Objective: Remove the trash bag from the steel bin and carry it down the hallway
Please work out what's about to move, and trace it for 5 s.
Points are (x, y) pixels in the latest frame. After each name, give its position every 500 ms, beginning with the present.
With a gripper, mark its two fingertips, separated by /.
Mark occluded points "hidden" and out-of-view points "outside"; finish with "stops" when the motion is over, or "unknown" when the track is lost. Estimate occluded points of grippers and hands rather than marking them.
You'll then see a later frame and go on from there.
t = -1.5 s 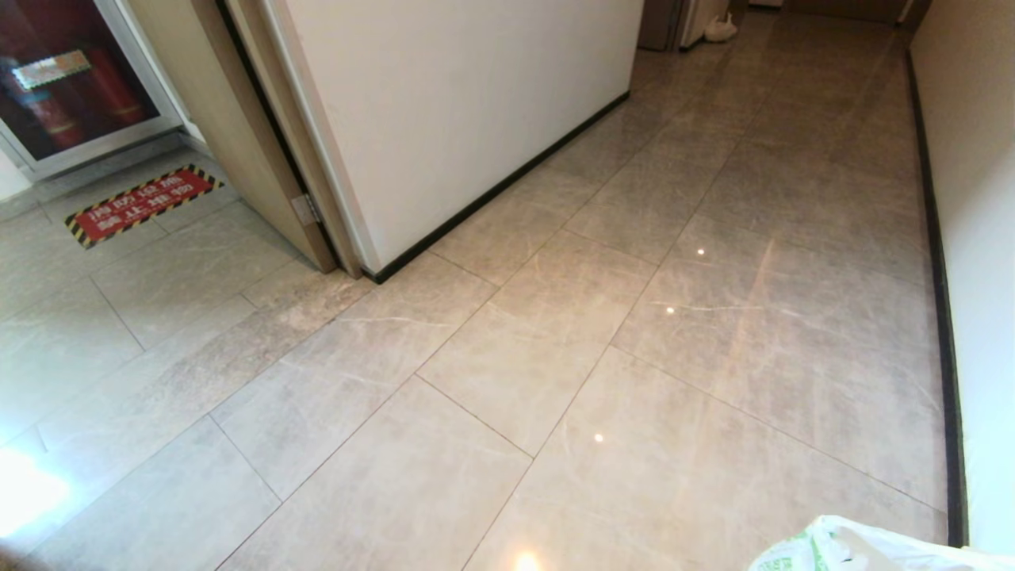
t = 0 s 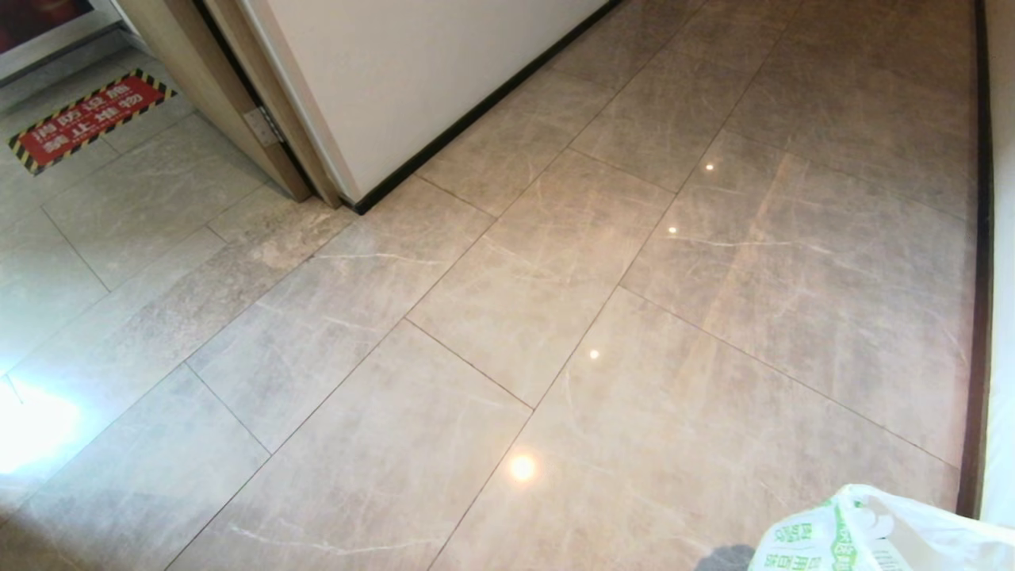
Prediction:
white plastic trash bag with green print: (869, 539) (830, 519) (792, 499) (768, 504) (780, 527) (801, 538) (824, 547) (826, 538) (837, 532) (838, 539) (831, 552)
robot's right gripper: outside outside (852, 461)/(855, 461) (808, 514)/(810, 514) (814, 542)/(815, 541) outside outside outside outside outside outside/(976, 567)

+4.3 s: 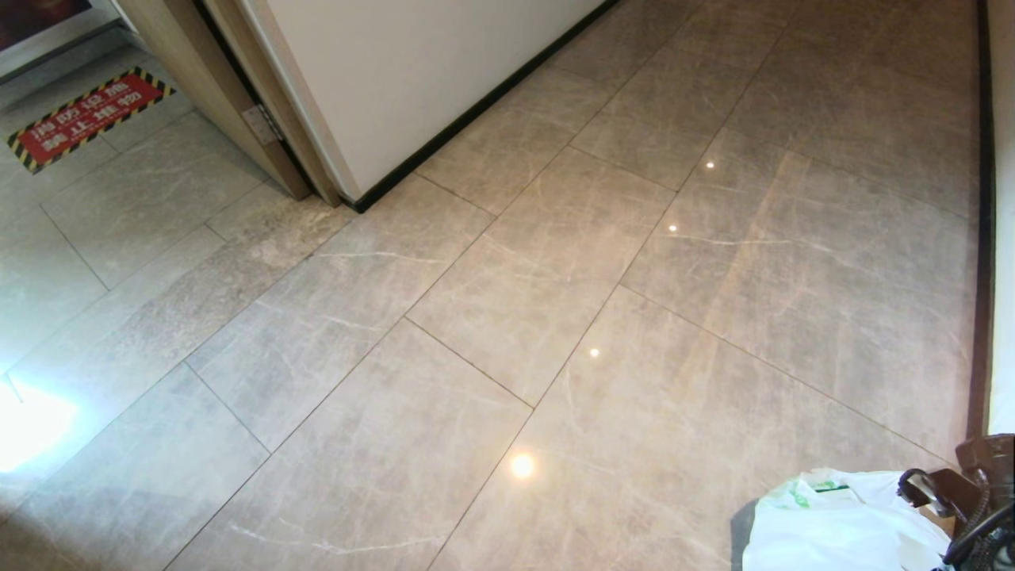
white plastic trash bag with green print: (844, 530) (832, 551) (831, 552) (831, 552) (831, 552) (831, 552) (831, 552) (831, 552) (830, 553) (826, 559) (815, 565)
robot's right gripper: outside outside outside/(978, 554) (920, 562)/(970, 549) outside outside outside stops

